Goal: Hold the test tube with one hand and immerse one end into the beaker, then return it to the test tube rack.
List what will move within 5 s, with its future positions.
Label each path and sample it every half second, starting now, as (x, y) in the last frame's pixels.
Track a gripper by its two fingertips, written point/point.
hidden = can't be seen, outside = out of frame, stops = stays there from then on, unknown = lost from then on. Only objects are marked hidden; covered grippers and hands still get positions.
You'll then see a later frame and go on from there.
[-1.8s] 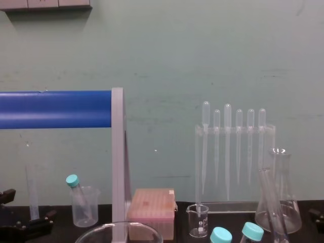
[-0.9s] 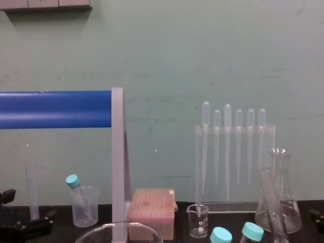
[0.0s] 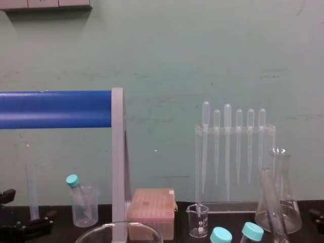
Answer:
right gripper: (311, 214)/(323, 207) (311, 194)/(323, 188) (298, 111)/(323, 108) (275, 143)/(295, 132) (260, 170)/(280, 156) (250, 191)/(270, 175) (246, 194)/(267, 178) (244, 195)/(266, 180) (244, 196)/(266, 181) (248, 193)/(262, 182) (251, 190)/(259, 183)

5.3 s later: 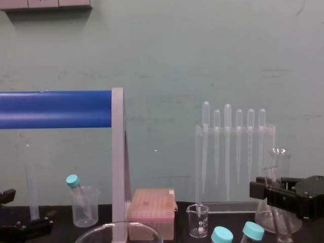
glass test tube: (283, 228) (285, 219) (288, 180) (277, 148) (265, 157) (255, 163) (255, 163) (256, 162) (249, 155) (208, 123) (140, 117)
right gripper: (252, 189)/(259, 184) (255, 176)/(262, 172) (262, 129)/(268, 126) (258, 95)/(264, 93) (245, 104)/(253, 102) (235, 112)/(244, 109) (236, 112)/(244, 109) (236, 111)/(244, 109) (230, 104)/(238, 102) (191, 69)/(198, 68) (119, 54)/(126, 55)

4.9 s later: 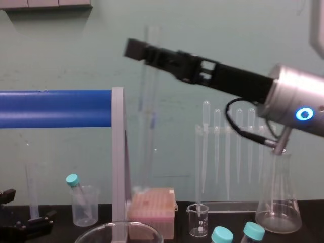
glass test tube: (147, 110) (114, 142) (107, 177) (107, 208) (109, 219) (109, 220) stops
right gripper: (128, 48)/(134, 49) (87, 79)/(93, 78) (74, 122)/(80, 119) (72, 157)/(78, 152) (73, 170)/(79, 164) (73, 172)/(79, 165) stops

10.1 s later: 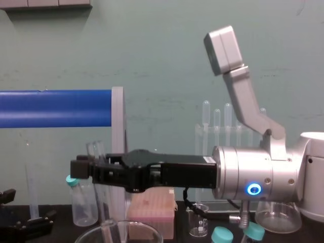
glass test tube: (108, 218) (165, 169) (221, 119) (262, 105) (281, 143) (292, 171) (289, 185) (285, 200) (282, 214) (280, 223) (279, 225)
right gripper: (73, 169)/(79, 164) (136, 115)/(142, 112) (198, 60)/(204, 61) (242, 44)/(248, 46) (257, 87)/(263, 87) (264, 118)/(270, 117) (260, 135)/(266, 133) (256, 153)/(262, 150) (251, 170)/(257, 167) (250, 182)/(255, 179) (249, 185)/(254, 181)

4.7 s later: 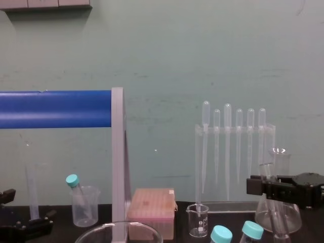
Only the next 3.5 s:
right gripper: (249, 186)/(254, 182) (249, 185)/(254, 181) (244, 187)/(254, 178) (244, 188)/(260, 177) (239, 121)/(252, 113) (267, 164)/(290, 156) (290, 200)/(319, 192) (289, 207)/(317, 198)

